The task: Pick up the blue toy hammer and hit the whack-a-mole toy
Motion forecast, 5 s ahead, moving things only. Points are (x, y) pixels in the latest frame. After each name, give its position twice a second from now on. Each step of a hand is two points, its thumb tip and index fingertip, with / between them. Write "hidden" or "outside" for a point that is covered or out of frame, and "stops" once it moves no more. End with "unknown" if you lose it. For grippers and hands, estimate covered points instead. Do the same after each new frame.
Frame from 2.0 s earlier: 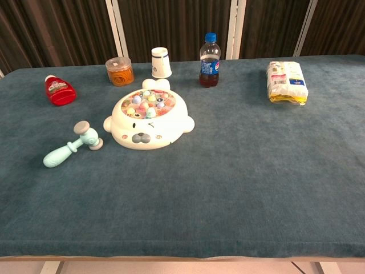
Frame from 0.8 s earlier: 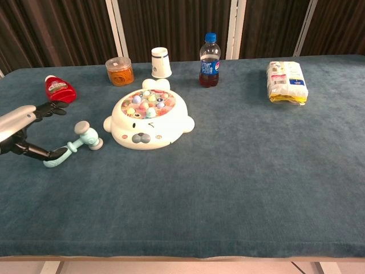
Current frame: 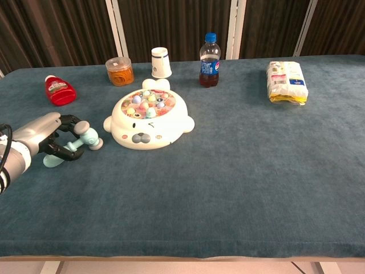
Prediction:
light blue toy hammer: (75, 144) (75, 144) (75, 144) (75, 144) (73, 143) (72, 142) (70, 138) (66, 119) (60, 101) (90, 83) (127, 84)
left robot hand: (83, 150)/(82, 127) (80, 151)/(77, 139) (80, 150)/(75, 141) (79, 149)/(74, 141) (78, 146)/(73, 140) (77, 145)/(72, 139) (75, 140)/(71, 135) (71, 121)/(67, 114) (65, 103)/(62, 95) (96, 86)/(92, 78) (132, 87)/(129, 78)

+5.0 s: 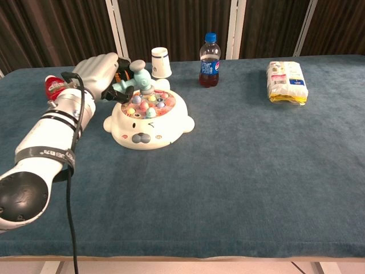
light blue toy hammer: (127, 84) (131, 89) (129, 92) (128, 96) (120, 79) (116, 89) (119, 92) (121, 79) (92, 106) (82, 129) (78, 136)
left robot hand: (132, 87)/(129, 78) (135, 92)/(134, 83) (133, 95)/(131, 86) (132, 99)/(130, 90) (125, 82)/(123, 73) (120, 91)/(119, 83) (123, 94)/(121, 86) (125, 82)/(124, 73) (97, 110)/(94, 100) (86, 134)/(84, 123) (82, 141)/(83, 129)

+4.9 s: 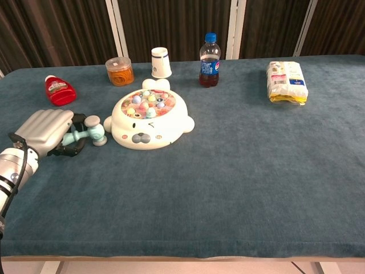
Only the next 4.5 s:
light blue toy hammer: (79, 135) (74, 142) (75, 144) (74, 140) (71, 140) (69, 145) (68, 150) (68, 154) (65, 156) (65, 156)
left robot hand: (83, 139)/(82, 129) (79, 150)/(90, 127) (77, 155)/(92, 121) (79, 147)/(85, 125) (79, 144)/(78, 133) (75, 148)/(82, 131) (73, 156)/(86, 127) (72, 163)/(86, 126) (68, 163)/(80, 125) (59, 152)/(64, 107)

